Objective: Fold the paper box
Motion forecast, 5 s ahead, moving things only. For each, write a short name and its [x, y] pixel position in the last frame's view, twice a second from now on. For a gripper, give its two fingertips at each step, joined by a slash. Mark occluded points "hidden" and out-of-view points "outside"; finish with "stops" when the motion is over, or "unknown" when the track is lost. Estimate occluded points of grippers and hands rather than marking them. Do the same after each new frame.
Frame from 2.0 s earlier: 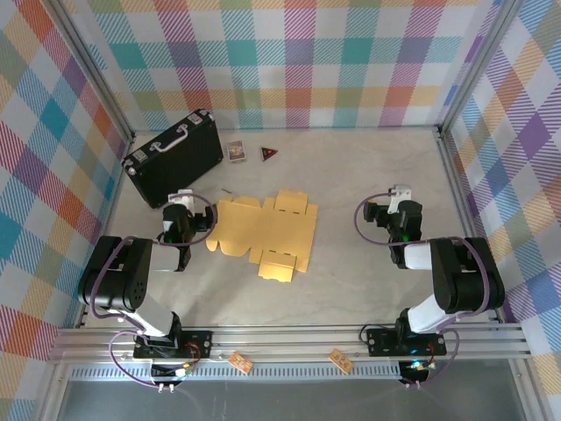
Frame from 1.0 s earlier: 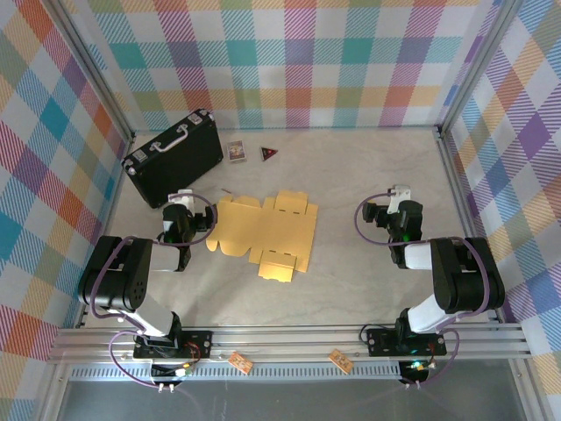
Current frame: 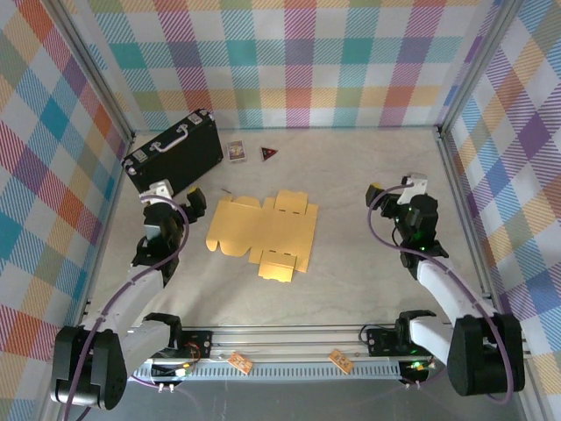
yellow cardboard box blank: [266, 231] [266, 231] [266, 231] [266, 231] [266, 231] [266, 231] [265, 231] [265, 232] [264, 232] [263, 232] [277, 222]
robot's left gripper: [164, 200]/[194, 190] [210, 225]/[232, 218] [212, 233]/[229, 228] [226, 227]/[238, 224] [227, 230]/[237, 228] [227, 230]/[237, 229] [227, 230]/[237, 229] [227, 230]/[237, 228] [227, 230]/[237, 228] [227, 230]/[237, 228] [222, 226]/[236, 223]
robot's right gripper: [375, 185]/[405, 189] [343, 213]/[361, 222] [307, 232]/[323, 241] [300, 233]/[316, 244] [297, 232]/[312, 243] [299, 226]/[317, 235] [303, 218]/[321, 227] [292, 223]/[309, 231] [292, 221]/[308, 230] [294, 226]/[301, 231] [299, 225]/[299, 225]

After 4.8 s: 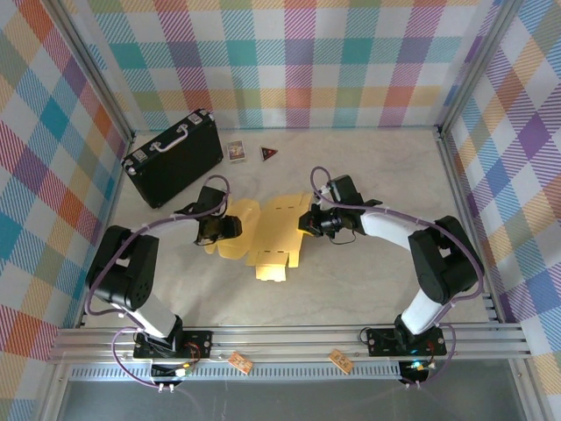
yellow cardboard box blank: [262, 232] [299, 205] [331, 219] [313, 219] [304, 220] [302, 220] [300, 222] [295, 228] [290, 234] [288, 238] [290, 239]
robot's left gripper: [225, 231]/[237, 229] [224, 191]/[243, 194] [251, 189]/[272, 210] [275, 204]/[292, 230] [284, 194]/[299, 220] [297, 198]/[301, 206] [294, 202]/[294, 202] [273, 192]/[273, 192] [268, 210]/[268, 211] [270, 215]/[270, 215] [270, 216]/[270, 216]
robot's right gripper: [297, 229]/[297, 229] [315, 204]/[316, 204] [332, 192]/[332, 193] [327, 194]/[327, 194] [324, 193]/[324, 194] [324, 192]/[324, 193] [319, 165]/[328, 185] [325, 191]/[349, 166] [309, 222]/[311, 196] [303, 223]/[302, 196] [300, 215]/[299, 204]

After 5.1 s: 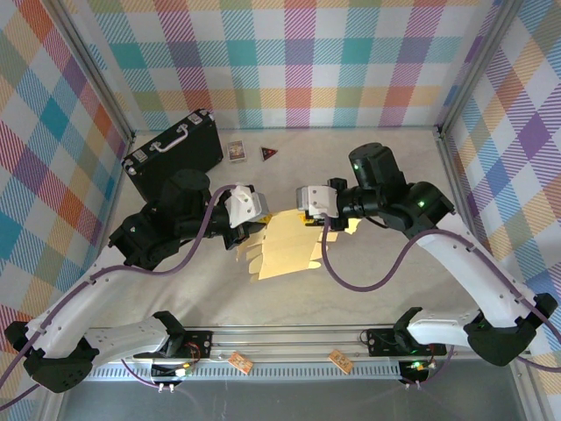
yellow cardboard box blank: [290, 239] [291, 240] [288, 227] [288, 228] [289, 224] [289, 221] [288, 219] [288, 231] [285, 228] [287, 231] [288, 234]
robot's left gripper: [270, 216]/[270, 217] [264, 207]/[270, 225] [253, 211]/[262, 232] [260, 216]/[266, 238] [267, 215]/[274, 239] [271, 210]/[278, 235] [270, 207]/[279, 233] [229, 200]/[250, 225] [210, 233]/[235, 247] [228, 224]/[250, 240] [240, 230]/[253, 246]
robot's right gripper: [300, 216]/[299, 203] [299, 211]/[299, 210] [299, 205]/[299, 204] [298, 205]/[298, 204] [297, 207]/[297, 206] [295, 208]/[295, 207] [293, 208]/[293, 207] [294, 206]/[294, 205] [293, 201]/[293, 201] [295, 208]/[295, 207] [298, 205]/[298, 205]

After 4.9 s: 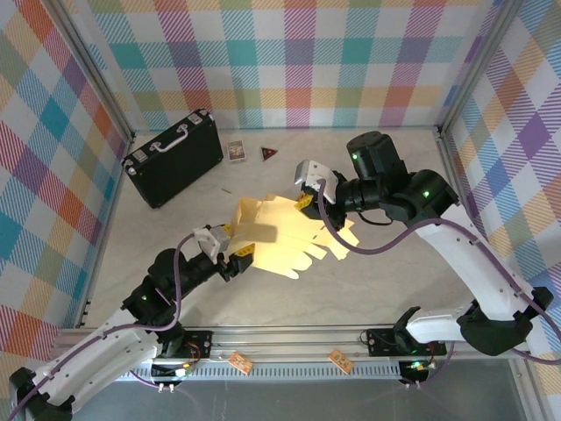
yellow cardboard box blank: [288, 234] [288, 235] [288, 240] [289, 238] [286, 229] [284, 224] [286, 232] [294, 239] [295, 240] stops
robot's left gripper: [240, 229]/[254, 244] [236, 227]/[252, 245] [246, 232]/[256, 245] [240, 238]/[250, 251] [252, 240]/[261, 254] [258, 237]/[268, 252] [244, 236]/[259, 255] [204, 208]/[232, 228] [235, 197]/[257, 234] [274, 192]/[285, 229] [261, 196]/[275, 228]
robot's right gripper: [297, 206]/[297, 206] [299, 207]/[299, 207] [301, 212]/[301, 211] [300, 206]/[301, 205] [297, 208]/[297, 207] [295, 209]/[295, 208] [296, 203]/[296, 202] [303, 212]/[303, 211] [298, 216]/[298, 215] [299, 221]/[299, 220] [302, 221]/[302, 220]

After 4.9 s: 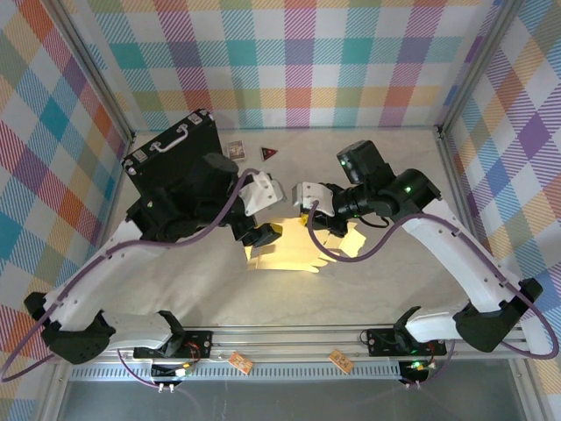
yellow cardboard box blank: [298, 243] [296, 240] [294, 238] [291, 236] [285, 235] [279, 244] [279, 244] [280, 243] [284, 242] stops
robot's left gripper: [267, 194]/[280, 227] [260, 197]/[273, 217] [258, 198]/[270, 212] [255, 198]/[269, 216] [259, 202]/[261, 204] [253, 200]/[253, 200] [245, 212]/[250, 212] [271, 222]/[271, 222] [278, 225]/[278, 225] stops
robot's right gripper: [301, 221]/[301, 220] [300, 216]/[300, 215] [300, 213]/[300, 211] [298, 209]/[298, 207] [294, 216]/[298, 194] [305, 222]/[317, 195] [319, 205]/[337, 205] [316, 200]/[332, 205] [313, 205]/[328, 211] [320, 208]/[336, 215] [310, 207]/[324, 212]

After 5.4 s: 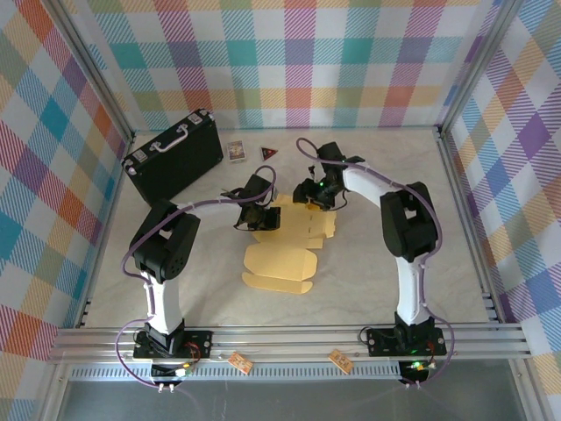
robot's right gripper: [296, 203]/[309, 207] [295, 204]/[307, 208] [308, 188]/[322, 191] [306, 193]/[315, 196] [290, 195]/[298, 197] [285, 195]/[293, 197] [286, 190]/[300, 194] [322, 217]/[338, 221] [309, 226]/[322, 230] [299, 227]/[309, 228] [295, 231]/[304, 233]

